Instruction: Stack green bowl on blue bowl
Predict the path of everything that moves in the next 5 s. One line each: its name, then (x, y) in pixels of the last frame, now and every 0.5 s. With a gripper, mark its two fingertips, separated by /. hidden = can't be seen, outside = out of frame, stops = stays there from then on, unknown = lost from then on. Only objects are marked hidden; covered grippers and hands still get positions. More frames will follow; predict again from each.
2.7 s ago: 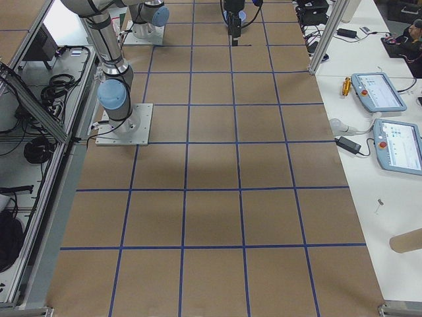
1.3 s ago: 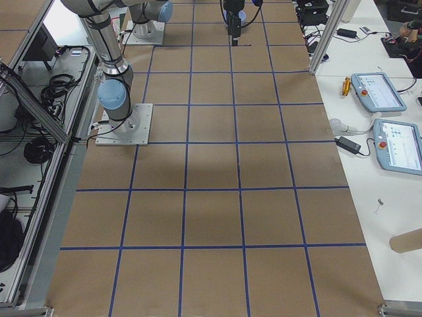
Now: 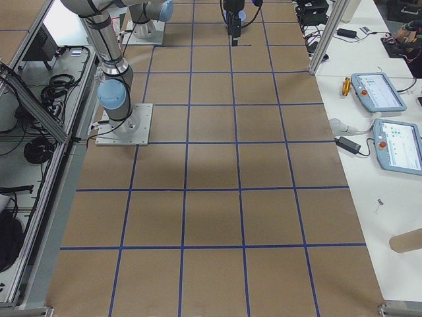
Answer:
robot's left gripper: outside outside outside outside outside outside outside outside outside (230, 5)/(229, 6) (229, 10)/(228, 10)

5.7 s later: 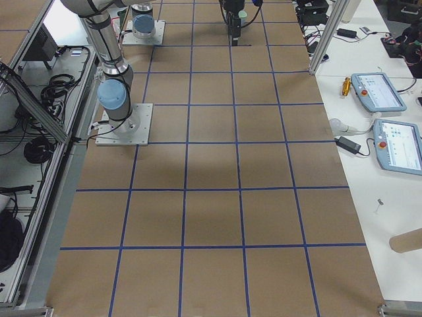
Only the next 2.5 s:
robot's left gripper: (226, 12)/(225, 13) (229, 5)/(222, 10) outside/(225, 2) outside outside outside

